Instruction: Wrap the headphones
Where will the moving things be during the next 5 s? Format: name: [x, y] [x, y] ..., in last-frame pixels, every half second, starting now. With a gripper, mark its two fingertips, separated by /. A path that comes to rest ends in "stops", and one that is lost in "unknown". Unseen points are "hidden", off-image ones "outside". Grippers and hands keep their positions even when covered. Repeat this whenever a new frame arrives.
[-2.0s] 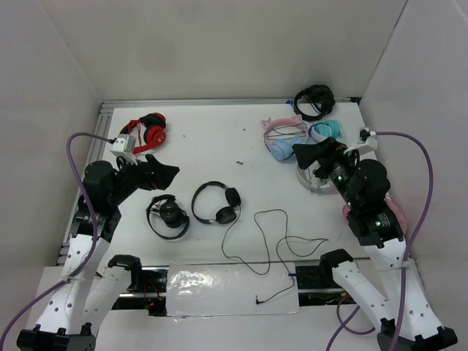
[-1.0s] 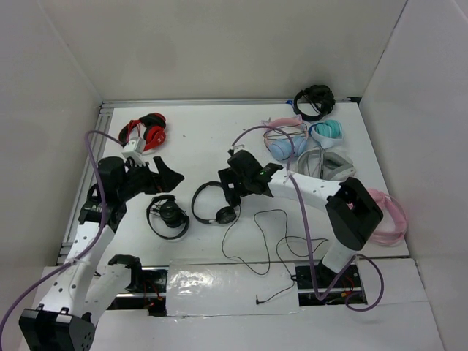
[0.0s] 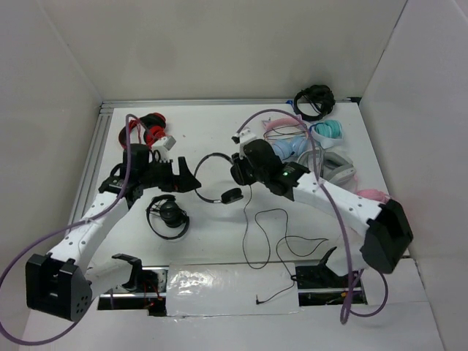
black wired headphones: [222, 178] [222, 186] [223, 176] [223, 158] [208, 129] [195, 104] [188, 94] [192, 121] [213, 159] [228, 191] [223, 216]
robot's left gripper: [183, 183]/[200, 184] [198, 181]/[204, 183] [202, 169]/[206, 170] [198, 151]/[203, 152] [178, 115]/[181, 115] [174, 102]/[176, 102] [168, 92]/[170, 92] [171, 134]/[172, 133] [192, 156]/[194, 156] [215, 174]/[217, 175] [219, 187]/[220, 189]
robot's right gripper: [237, 174]/[242, 171] [236, 177]/[241, 173] [232, 171]/[242, 161] [243, 162]/[266, 147] [256, 201]/[277, 188] [256, 189]/[271, 174] [249, 181]/[249, 181] [244, 203]/[244, 203] [237, 175]/[237, 175] [255, 145]/[255, 145] [265, 154]/[265, 154]

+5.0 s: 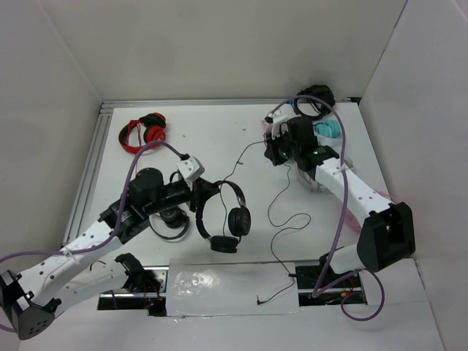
black wired headphones: [223, 216] [225, 173] [216, 137] [215, 143] [227, 164] [242, 183] [241, 200] [242, 199] [248, 151] [218, 109] [200, 107]
robot's left gripper: [219, 187]/[220, 189] [210, 152]/[212, 153] [189, 126]/[191, 126] [188, 142]/[190, 142] [208, 155]/[210, 156] [226, 165]/[228, 167] [234, 178]/[235, 179] [237, 177]/[238, 179] [239, 128]/[241, 129] [197, 94]/[199, 94] [175, 104]/[177, 104]
robot's right gripper: [265, 155]/[265, 155] [257, 175]/[257, 175] [245, 195]/[245, 195] [246, 178]/[246, 178] [252, 158]/[254, 157] [252, 145]/[253, 144] [259, 143]/[259, 143] [237, 164]/[238, 163] [219, 199]/[221, 195] [225, 226]/[225, 226] [256, 196]/[256, 196]

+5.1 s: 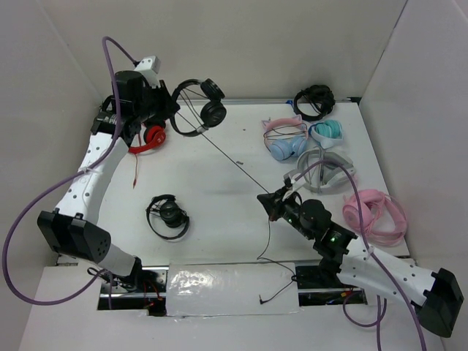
black wired headphones: [197, 108] [194, 108] [190, 106] [191, 111] [216, 147] [243, 189] [246, 203] [254, 189] [260, 164] [250, 143] [211, 111]
robot's left gripper: [176, 105]/[177, 105] [177, 106]/[179, 106] [172, 98]/[174, 98] [165, 116]/[167, 115] [192, 139]/[194, 139] [234, 168]/[235, 170] [243, 181]/[244, 183] [247, 149]/[248, 151] [245, 137]/[246, 138] [230, 113]/[232, 115] [179, 102]/[181, 102]
robot's right gripper: [258, 196]/[258, 196] [278, 177]/[278, 177] [282, 167]/[282, 167] [259, 185]/[259, 185] [261, 174]/[261, 174] [261, 159]/[261, 159] [259, 159]/[259, 159] [236, 172]/[239, 164] [217, 198]/[220, 191] [218, 219]/[219, 218] [231, 207]/[231, 207]

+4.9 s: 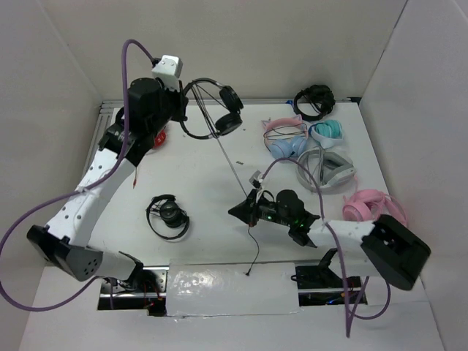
black wired headphones: [211, 109] [210, 121] [223, 156] [242, 189] [247, 201] [245, 206] [243, 206] [245, 190] [245, 187] [244, 184] [248, 181]
robot's left gripper: [184, 98]/[187, 98] [182, 115]/[184, 115] [201, 150]/[202, 151] [228, 177]/[229, 178] [239, 183]/[240, 184] [239, 185]/[240, 187] [237, 183]/[238, 185] [239, 163]/[240, 165] [239, 160]/[240, 162] [237, 156]/[238, 158] [240, 154]/[241, 156]
robot's right gripper: [228, 211]/[228, 211] [241, 202]/[241, 202] [249, 177]/[249, 177] [253, 162]/[254, 160] [251, 160]/[252, 159] [241, 170]/[243, 167] [226, 177]/[229, 169] [219, 191]/[222, 180] [223, 190]/[230, 180] [244, 177]/[263, 169] [250, 203]/[265, 184]

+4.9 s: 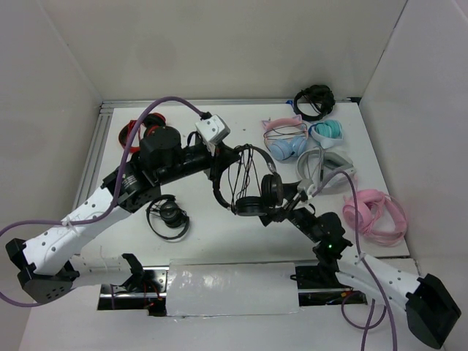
black wired headphones: [248, 181] [250, 181] [250, 181] [244, 188] [248, 202] [252, 221] [253, 202] [253, 174] [248, 151] [237, 150] [238, 167]
robot's left gripper: [239, 154]/[241, 156] [242, 155]/[243, 156] [242, 155]/[243, 157] [232, 164]/[234, 166] [239, 180]/[240, 182] [246, 200]/[247, 202] [246, 197]/[247, 199] [227, 167]/[229, 168] [218, 135]/[220, 136] [210, 142]/[212, 143] [213, 164]/[215, 164]
robot's right gripper: [251, 201]/[267, 183] [236, 207]/[250, 186] [225, 177]/[225, 177] [266, 138]/[266, 138] [275, 127]/[275, 127] [260, 118]/[260, 118] [249, 138]/[249, 138] [248, 176]/[248, 176] [245, 193]/[245, 193] [238, 199]/[238, 199] [243, 201]/[243, 201]

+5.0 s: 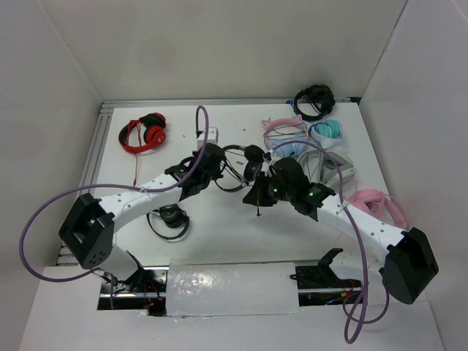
black wired headphones: [238, 168] [250, 190] [267, 206] [284, 209] [294, 217] [294, 221] [295, 209] [295, 200] [295, 189] [294, 186] [289, 185]
robot's left gripper: [214, 166]/[216, 166] [228, 179]/[230, 179] [244, 202]/[246, 203] [265, 201]/[266, 202] [275, 206]/[276, 207] [274, 212]/[276, 212] [274, 203]/[276, 204] [275, 191]/[276, 191] [275, 178]/[276, 178] [272, 177]/[273, 177] [267, 176]/[269, 177]
robot's right gripper: [243, 201]/[243, 201] [248, 207]/[249, 207] [264, 229]/[266, 229] [275, 224]/[279, 226] [278, 210]/[287, 217] [280, 204]/[289, 212] [280, 184]/[294, 186] [279, 201]/[293, 200] [262, 224]/[276, 220] [263, 232]/[276, 230] [266, 227]/[267, 227]

